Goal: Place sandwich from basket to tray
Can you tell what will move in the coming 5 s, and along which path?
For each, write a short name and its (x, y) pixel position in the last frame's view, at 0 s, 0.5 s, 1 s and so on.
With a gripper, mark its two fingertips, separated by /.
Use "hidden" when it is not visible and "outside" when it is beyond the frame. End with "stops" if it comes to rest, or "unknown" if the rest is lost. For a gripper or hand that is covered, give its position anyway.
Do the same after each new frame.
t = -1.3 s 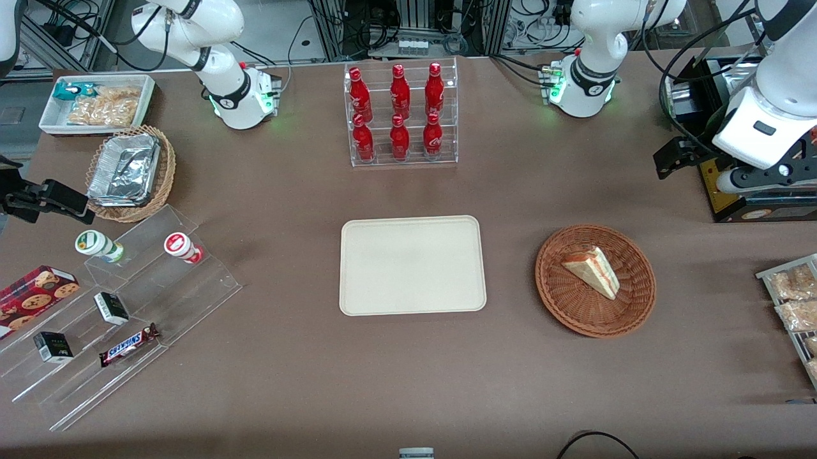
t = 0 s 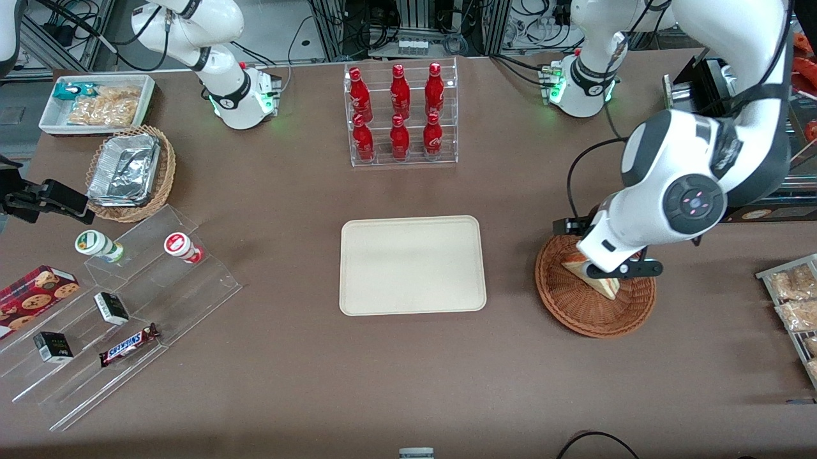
triangular sandwich: (592, 270) (592, 270) (592, 270) (592, 270) (592, 270) (581, 276) (540, 288) (448, 274) (422, 271) stops
gripper: (565, 230)/(608, 228) (579, 248)/(616, 235) (576, 264)/(604, 242) (588, 270)/(612, 245) (583, 272)/(601, 249) (587, 270)/(594, 261) (535, 280)/(541, 275) (441, 258)/(447, 257) (416, 253)/(425, 253) (407, 262)/(435, 260) (418, 278)/(454, 274)

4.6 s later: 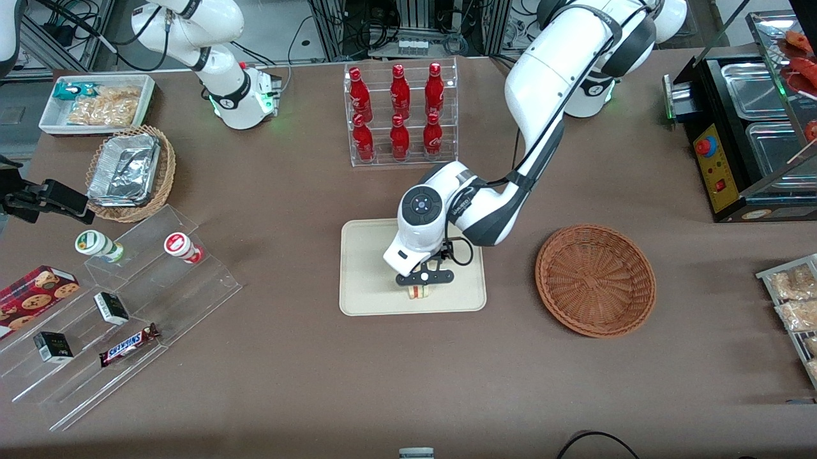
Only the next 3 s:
gripper: (406, 264)/(438, 261) (427, 280)/(464, 275) (533, 267)/(578, 259) (639, 214)/(690, 208) (663, 185)/(715, 177) (658, 169)/(710, 161) (658, 174)/(710, 166)

